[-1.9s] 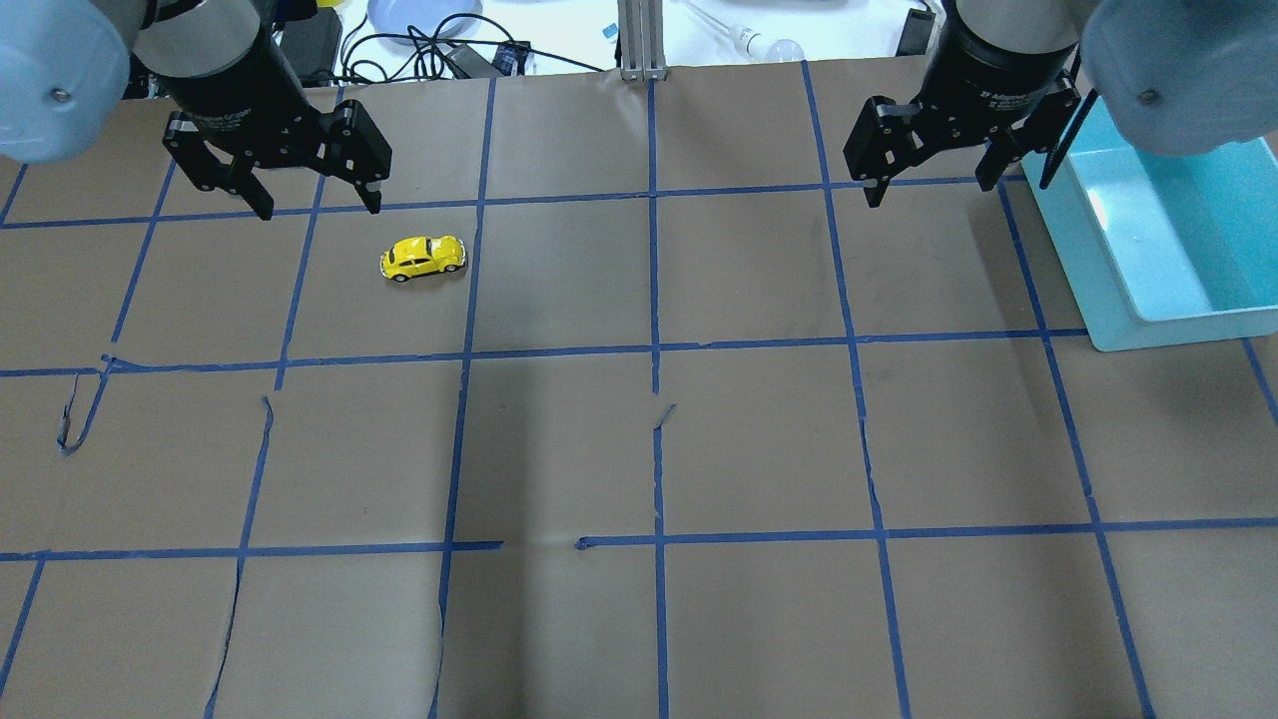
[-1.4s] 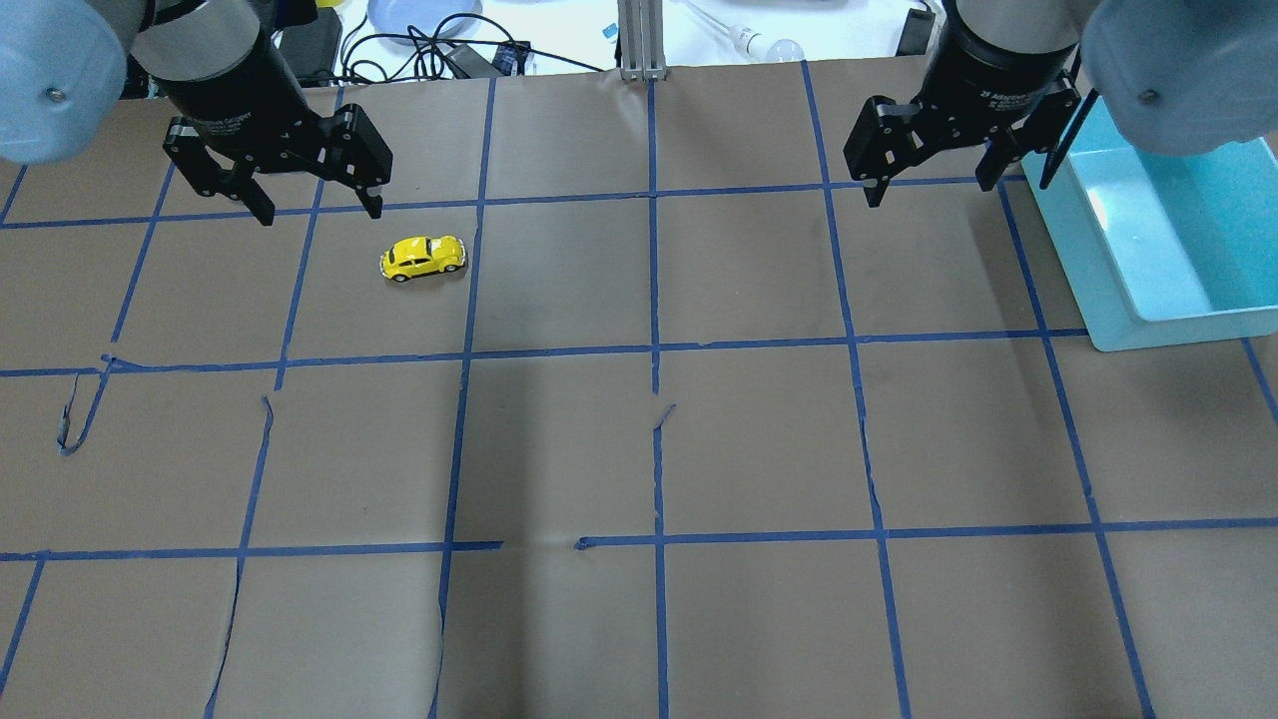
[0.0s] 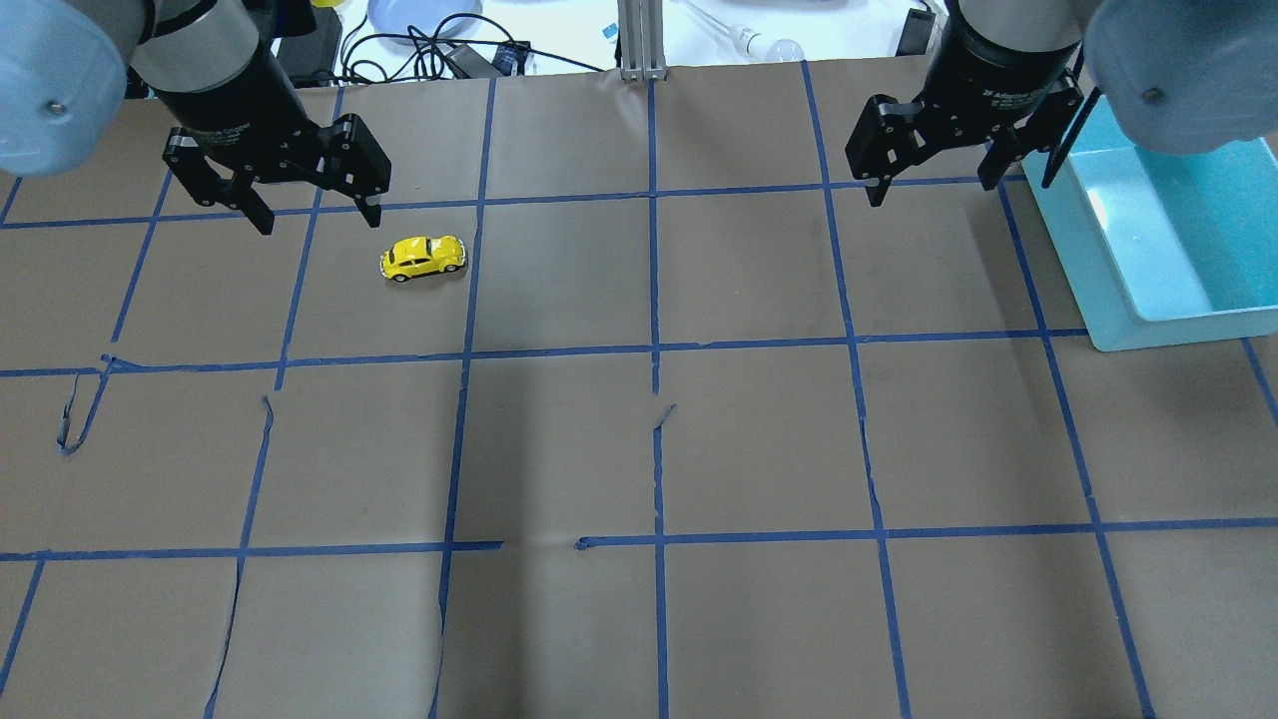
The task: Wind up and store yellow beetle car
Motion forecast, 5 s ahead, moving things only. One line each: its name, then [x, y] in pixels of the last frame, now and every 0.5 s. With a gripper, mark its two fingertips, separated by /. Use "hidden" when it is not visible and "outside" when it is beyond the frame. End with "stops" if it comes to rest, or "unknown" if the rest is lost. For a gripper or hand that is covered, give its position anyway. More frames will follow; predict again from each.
yellow toy beetle car: [423, 258] [423, 258] [423, 258] [423, 258] [423, 258] [423, 258] [423, 258] [423, 258] [423, 256] [422, 253] [457, 245]
robot's left gripper: [275, 228]/[373, 219] [277, 230]/[374, 221] [295, 218]/[384, 196] [323, 202]/[392, 156] [380, 275]/[414, 216] [405, 265]/[418, 208] [395, 265]/[401, 210] [406, 277]/[407, 225] [422, 277]/[421, 234] [423, 264]/[422, 240] [462, 253]/[462, 228]

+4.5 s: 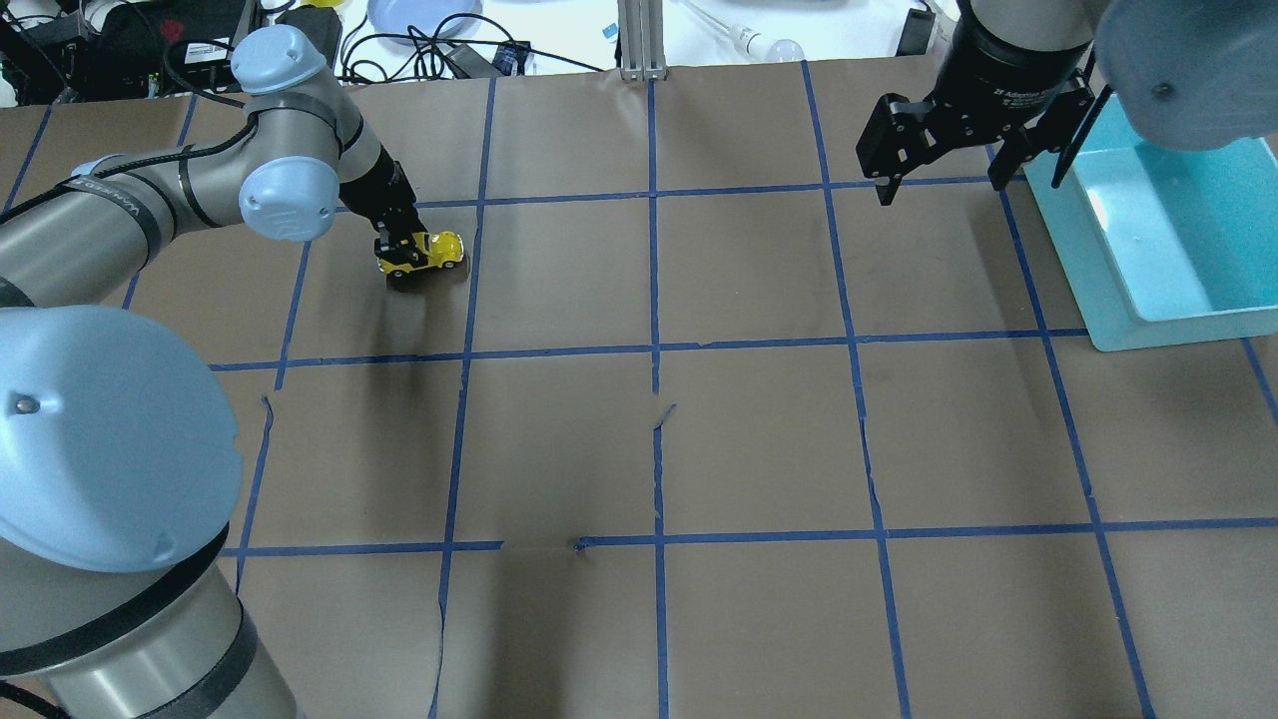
yellow toy beetle car: [421, 254] [456, 245] [486, 252] [495, 260] [477, 266] [457, 265] [433, 264] [402, 266] [380, 270] [353, 272] [332, 276]
robot's left gripper: [423, 265]/[422, 240] [460, 253]/[460, 228] [493, 265]/[496, 239] [493, 272]/[497, 246] [484, 278]/[489, 253] [459, 277]/[463, 252] [434, 274]/[438, 250] [402, 275]/[408, 250] [379, 279]/[386, 254] [351, 281]/[359, 256] [321, 286]/[330, 261]

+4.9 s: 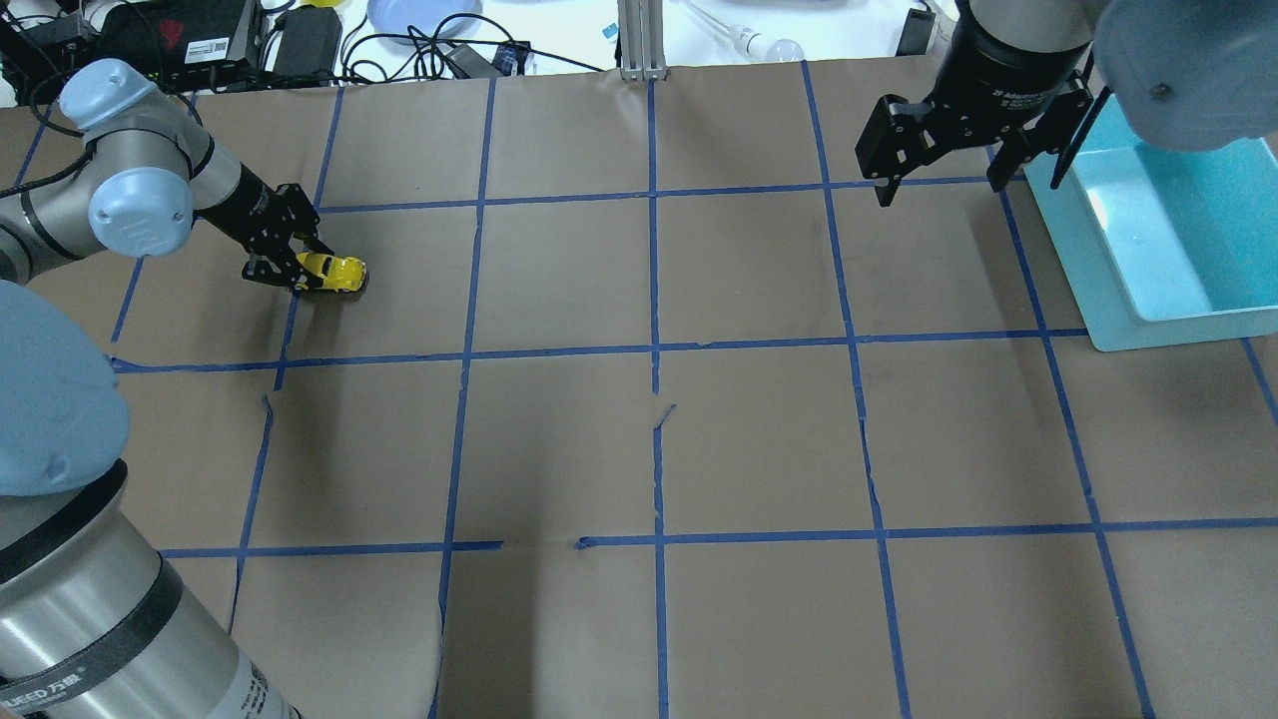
yellow toy beetle car: [327, 276] [359, 276] [470, 278] [544, 280] [725, 282] [745, 282] [747, 282] [747, 282] [747, 282] [747, 282] [779, 271]
robot's left gripper: [323, 286]/[332, 261] [315, 283]/[326, 244] [308, 256]/[321, 213] [267, 214]/[316, 169] [233, 174]/[322, 149] [216, 203]/[314, 186] [246, 220]/[342, 216] [274, 225]/[368, 224] [280, 242]/[374, 239] stops
robot's right gripper: [886, 196]/[989, 183] [886, 196]/[989, 183] [887, 197]/[989, 183] [887, 197]/[989, 183] [887, 196]/[989, 183] [885, 194]/[989, 180] [859, 183]/[957, 168] [776, 174]/[844, 133] [748, 253]/[772, 197] [754, 307]/[757, 251] [745, 305]/[745, 262]

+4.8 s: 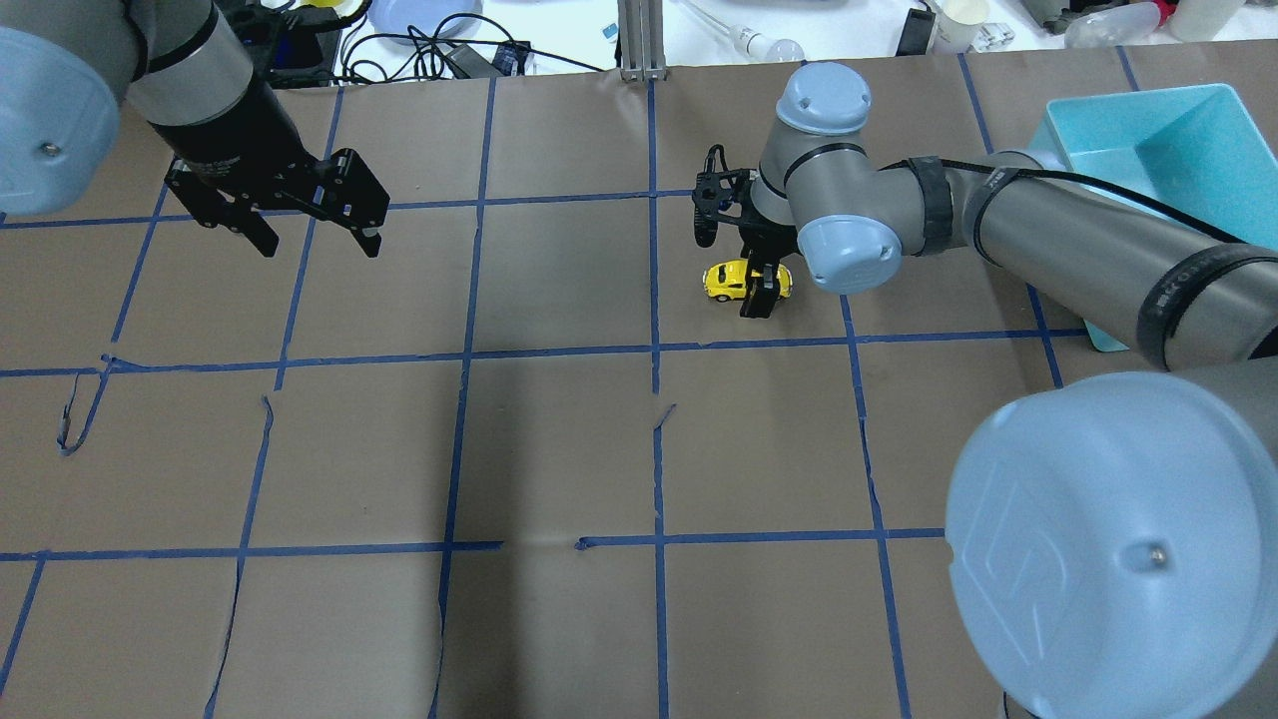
yellow toy beetle car: [747, 282] [819, 257] [890, 232] [974, 206] [1130, 180] [1183, 198] [1165, 217] [1157, 226] [1149, 234] stops
robot's right gripper: [749, 310]/[750, 257] [745, 297]/[745, 269] [788, 255]/[794, 225] [954, 214]/[966, 185] [1134, 177]/[1140, 146] [1188, 203]/[1181, 174] [1165, 229]/[1153, 201] [1169, 244]/[1146, 192] [1178, 200]/[1175, 140] [1001, 156]/[1043, 103] [859, 147]/[948, 122]

